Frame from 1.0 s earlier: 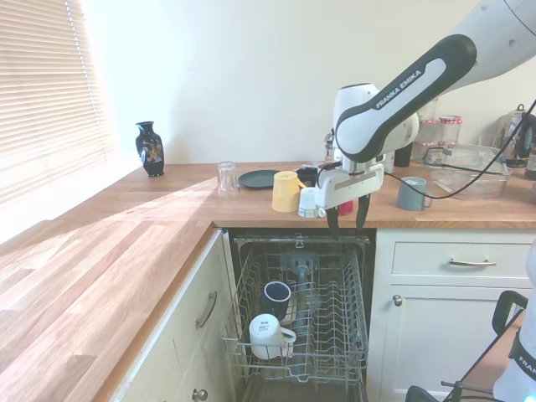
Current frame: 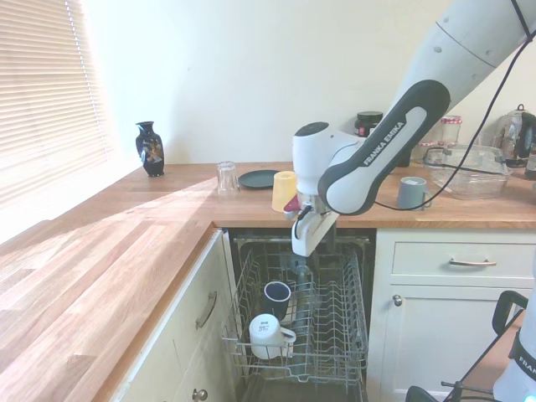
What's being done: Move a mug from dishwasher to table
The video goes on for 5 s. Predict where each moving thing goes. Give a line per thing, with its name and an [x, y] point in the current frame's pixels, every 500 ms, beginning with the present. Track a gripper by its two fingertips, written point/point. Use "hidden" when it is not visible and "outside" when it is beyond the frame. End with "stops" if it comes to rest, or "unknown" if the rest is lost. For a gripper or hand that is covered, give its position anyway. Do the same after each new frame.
white mug: [268, 337] [268, 337] [268, 337] [268, 337] [267, 337] [266, 335] [263, 331] [261, 327] [261, 326] [260, 326] [257, 317]
robot gripper: [316, 277]/[330, 254] [298, 301]/[309, 276] [283, 320]/[294, 295] [288, 341]/[295, 320] [282, 350]/[290, 330] [278, 354]/[285, 337] [276, 349]/[281, 337] [275, 343]/[279, 335] [275, 341]/[280, 333] [276, 340]/[280, 332] [276, 329]/[280, 322]

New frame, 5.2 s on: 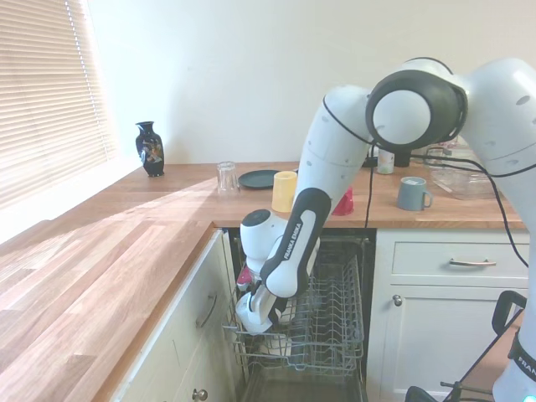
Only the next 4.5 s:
white mug: [255, 312] [266, 291] [254, 256] [238, 218] [241, 200] [253, 198] stops
robot gripper: [276, 323]/[280, 317] [285, 301]/[289, 294] [272, 263]/[276, 257] [254, 225]/[260, 220] [252, 204]/[259, 200] [261, 198]/[268, 194] [264, 206]/[271, 202] [267, 215]/[274, 211] stops

